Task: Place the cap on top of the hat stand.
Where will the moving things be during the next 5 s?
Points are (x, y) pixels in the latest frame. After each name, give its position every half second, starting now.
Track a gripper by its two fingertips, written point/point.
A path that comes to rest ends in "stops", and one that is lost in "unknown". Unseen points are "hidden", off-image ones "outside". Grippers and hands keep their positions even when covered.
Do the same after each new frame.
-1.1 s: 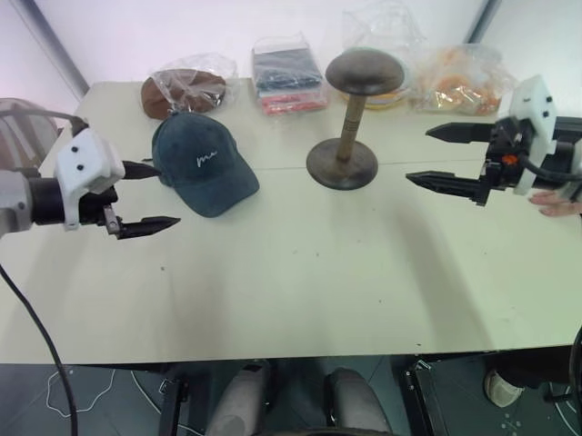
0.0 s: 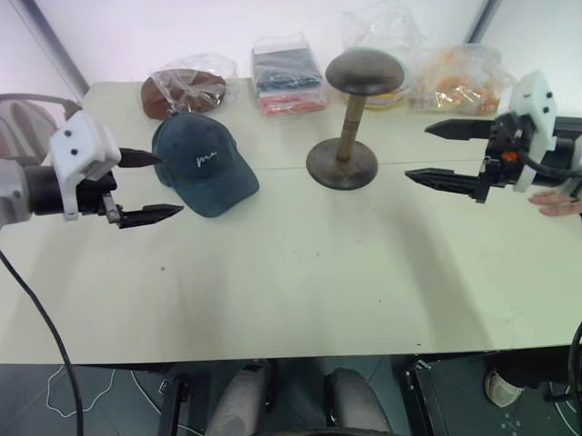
blue baseball cap: (204, 163) (204, 163) (204, 163) (204, 163) (205, 163) (207, 163) (206, 157) (202, 156) (211, 117) (263, 66) (326, 20)
left gripper: (163, 161)/(184, 207) (191, 165)/(214, 215) (207, 185)/(209, 219) (218, 194)/(216, 222) (217, 187)/(215, 215) (213, 181)/(213, 208) (215, 189)/(214, 194) (206, 187)/(207, 192) (207, 158)/(210, 162) (252, 109)/(255, 112) (305, 62)/(308, 66)
right gripper: (424, 130)/(404, 173) (421, 143)/(400, 183) (414, 159)/(392, 199) (415, 158)/(392, 197) (415, 154)/(391, 194) (415, 149)/(391, 190) (415, 148)/(392, 188) (416, 144)/(393, 185) (421, 137)/(397, 178) (447, 130)/(421, 166) (473, 121)/(445, 153)

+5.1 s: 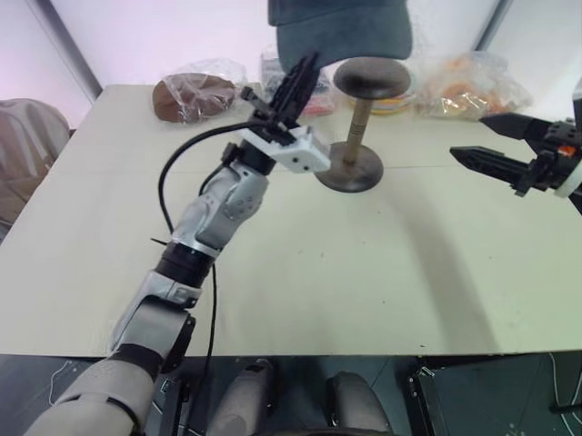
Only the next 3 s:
blue baseball cap: (338, 11) (368, 44) (371, 81) (367, 109) (368, 118) (365, 123) (362, 123)
left gripper: (316, 53)/(319, 56) (342, 94)/(344, 98) (348, 131)/(350, 135) (348, 156)/(349, 160) (348, 165)/(354, 180) (338, 169)/(358, 204) (326, 173)/(356, 211)
right gripper: (478, 119)/(449, 150) (484, 121)/(463, 139) (477, 134)/(463, 143) (466, 150)/(451, 158) (466, 149)/(450, 158) (465, 150)/(448, 161) (461, 153)/(444, 164)

